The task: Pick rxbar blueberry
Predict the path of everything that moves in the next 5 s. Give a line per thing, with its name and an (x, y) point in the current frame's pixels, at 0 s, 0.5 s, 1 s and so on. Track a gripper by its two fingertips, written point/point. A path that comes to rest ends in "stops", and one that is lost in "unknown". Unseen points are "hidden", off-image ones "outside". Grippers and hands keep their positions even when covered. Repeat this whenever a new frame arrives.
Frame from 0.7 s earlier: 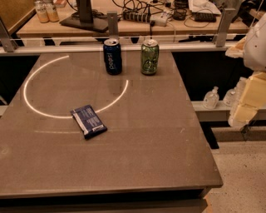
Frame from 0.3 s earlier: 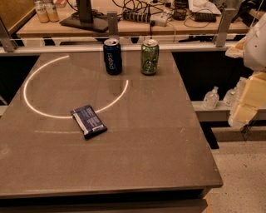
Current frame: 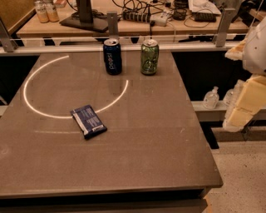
robot gripper: (229, 129)/(226, 56) (198, 136)/(219, 66) (176, 135)/(208, 70) (163, 131)/(199, 70) (154, 127)/(190, 69) (120, 116)/(173, 69) (103, 111)/(163, 72) (95, 108)/(157, 75) (86, 106)/(151, 79) (71, 109)/(139, 86) (64, 119)/(130, 93)

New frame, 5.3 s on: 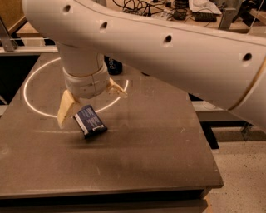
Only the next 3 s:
dark blue snack bar: (89, 122) (89, 122) (89, 122) (90, 122) (94, 121) (92, 112) (91, 103)
robot gripper: (61, 127)/(126, 97) (64, 128)/(121, 102) (68, 130)/(117, 108) (71, 129)/(112, 110) (81, 124)/(102, 114) (80, 115)/(100, 103) (78, 106)/(98, 93)

